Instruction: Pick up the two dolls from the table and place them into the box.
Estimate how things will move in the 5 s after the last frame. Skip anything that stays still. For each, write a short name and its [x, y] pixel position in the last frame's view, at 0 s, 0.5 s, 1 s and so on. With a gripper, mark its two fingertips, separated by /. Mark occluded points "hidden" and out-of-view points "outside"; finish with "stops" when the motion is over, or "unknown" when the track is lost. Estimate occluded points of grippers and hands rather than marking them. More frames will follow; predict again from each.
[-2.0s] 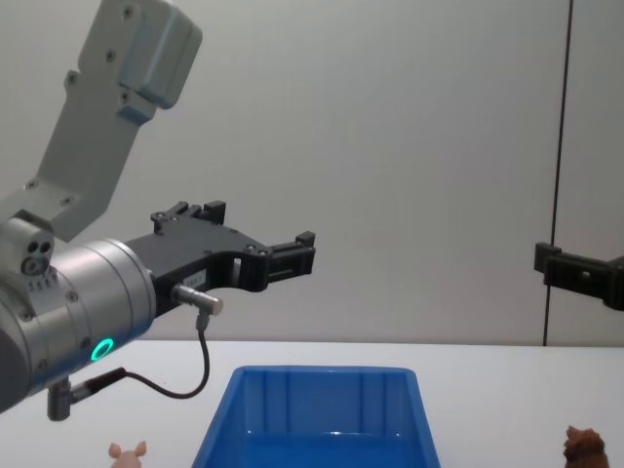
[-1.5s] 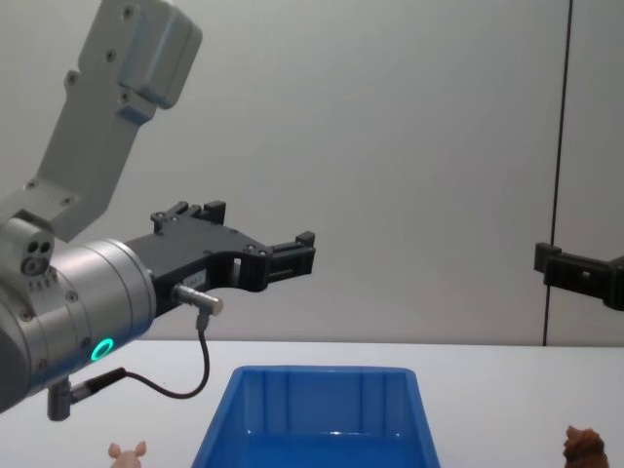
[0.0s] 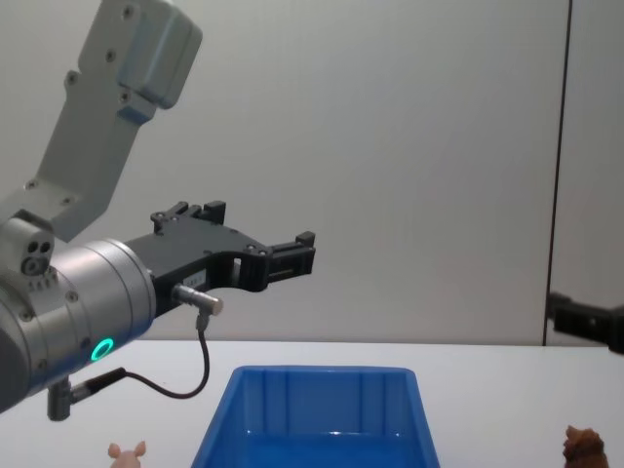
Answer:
brown toy lion: [586, 452] [586, 452] [586, 452] [586, 452] [579, 431] [573, 410] [566, 388] [491, 409] [416, 429] [351, 450] [325, 463]
robot's right gripper: [549, 311]/outside [570, 385]/outside [575, 448]/outside outside outside outside [552, 427]/[579, 420] [466, 379]/[491, 370] [372, 391]/[395, 381] [317, 400]/[372, 374] [348, 382]/[423, 351]

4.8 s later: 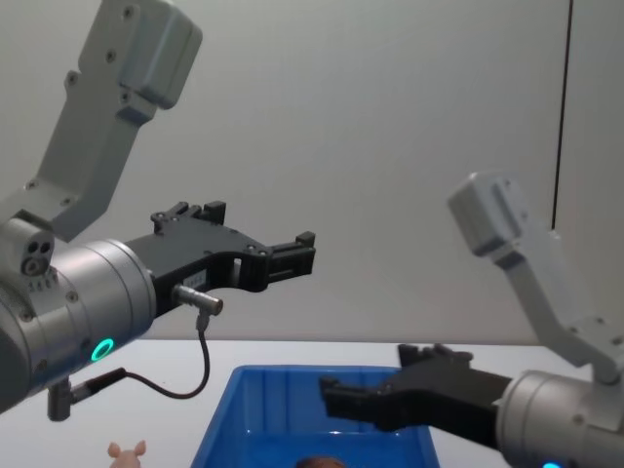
blue toy duck: hidden hidden hidden hidden hidden hidden hidden [466, 356] [449, 372] [420, 398] [392, 424]
robot's right gripper: [325, 392]/[398, 360] [396, 377]/[473, 349] [461, 408]/[538, 380] [468, 466]/[540, 434] outside outside outside [465, 385]/[482, 377] [436, 314]/[449, 309] [367, 356]/[399, 342] [312, 380]/[376, 352]

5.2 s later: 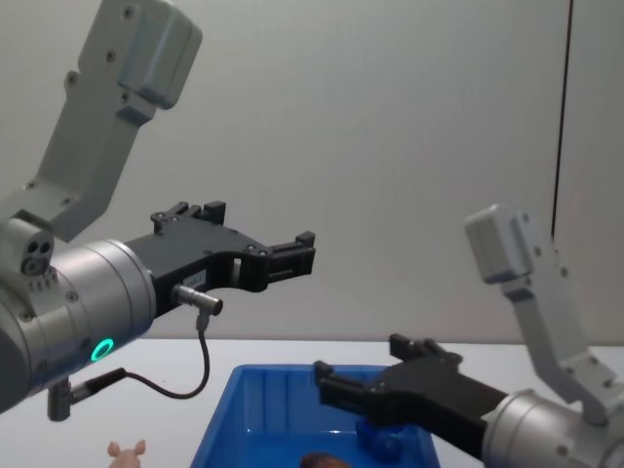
pink toy pig: [127, 459] [127, 459] [127, 459] [127, 459] [127, 459] [127, 459] [127, 459] [127, 459] [127, 459] [129, 458] [131, 427]
robot's left gripper: [217, 210]/[300, 239] [217, 210]/[300, 239] [211, 216]/[294, 245] [164, 270]/[250, 290] [92, 352]/[185, 359] [55, 419]/[152, 421] [56, 456]/[151, 459] outside outside outside [98, 450]/[134, 453]
robot's right gripper: [319, 377]/[390, 349] [401, 355]/[476, 336] [463, 347]/[541, 333] [481, 344]/[560, 331] [486, 344]/[566, 332] stops

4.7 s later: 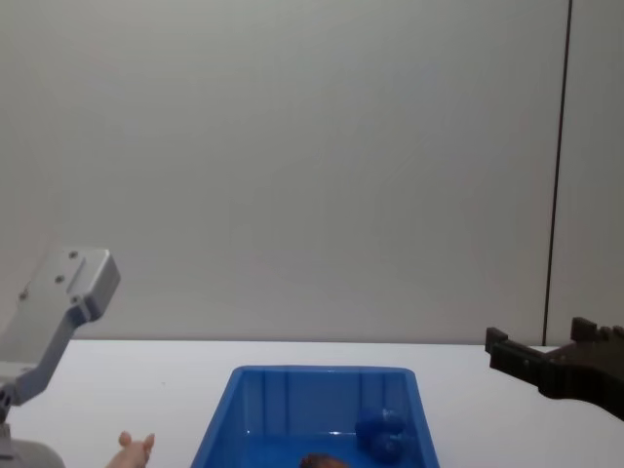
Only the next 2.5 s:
brown toy lion: [324, 462] [324, 462] [324, 462] [333, 462] [342, 461] [348, 461]
pink toy pig: [130, 457] [133, 407] [189, 345] [231, 390] [273, 435] [298, 462]
robot's left gripper: outside [108, 413]/[143, 417] [162, 349]/[195, 356] [233, 321]/[276, 334] [278, 313]/[351, 343] [298, 313]/[372, 345]

